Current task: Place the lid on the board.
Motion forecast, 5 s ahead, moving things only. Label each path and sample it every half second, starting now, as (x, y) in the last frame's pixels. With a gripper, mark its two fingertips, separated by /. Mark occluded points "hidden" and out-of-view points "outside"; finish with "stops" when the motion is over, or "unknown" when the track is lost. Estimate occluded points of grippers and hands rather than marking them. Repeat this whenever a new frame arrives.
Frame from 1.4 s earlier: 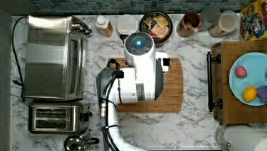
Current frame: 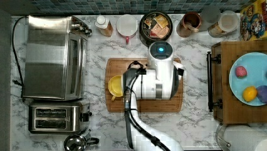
gripper: (160, 85)/(156, 77) (175, 86)/(171, 78) (176, 84)/(172, 76) (171, 84)/(167, 77) (172, 88)/(168, 81) (175, 88)/(171, 81) (173, 94)/(166, 83) (171, 95)/(163, 81) (173, 91)/(165, 77) stops

